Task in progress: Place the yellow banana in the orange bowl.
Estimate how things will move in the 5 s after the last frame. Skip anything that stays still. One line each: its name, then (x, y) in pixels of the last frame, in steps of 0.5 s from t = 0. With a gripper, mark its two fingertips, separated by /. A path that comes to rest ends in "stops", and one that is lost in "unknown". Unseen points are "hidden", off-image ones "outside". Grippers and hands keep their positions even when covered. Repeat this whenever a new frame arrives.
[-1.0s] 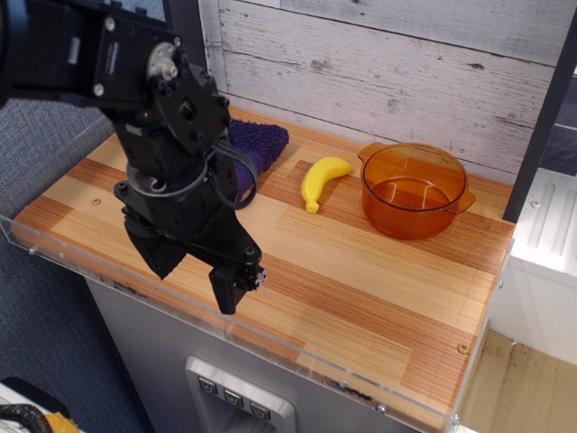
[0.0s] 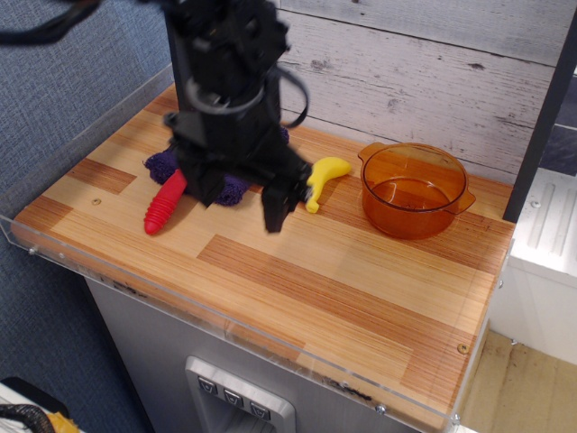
yellow banana: (322, 180) (322, 180) (322, 180) (322, 180) (316, 179) (295, 165) (289, 129) (375, 146) (423, 175) (420, 181) (417, 189)
black robot gripper: (206, 205)/(273, 232) (240, 186)/(300, 210) (270, 179)/(325, 199) (278, 187)/(333, 205) (294, 193)/(322, 201) (274, 181)/(302, 188) (266, 146)/(298, 153) (352, 160)/(383, 168) (400, 188)/(430, 198) (397, 191)/(426, 201) (385, 182)/(439, 200)

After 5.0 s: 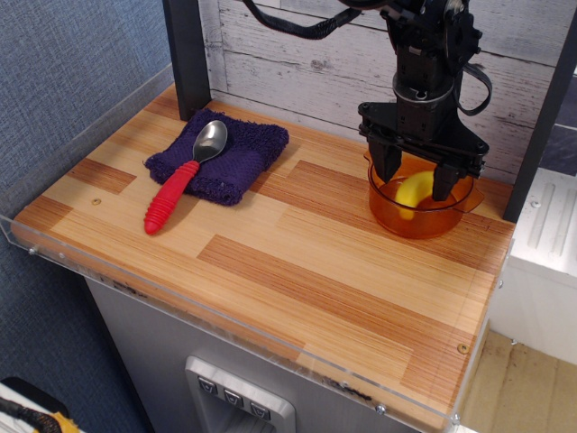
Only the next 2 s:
yellow banana: (417, 189) (409, 191) (396, 198) (400, 207) (400, 207)
transparent orange bowl: (421, 191) (418, 193) (409, 203) stops
black robot gripper: (385, 182)/(439, 200) (377, 182)/(437, 203) (354, 187)/(418, 211) (232, 135)/(306, 155) (167, 156)/(252, 180)

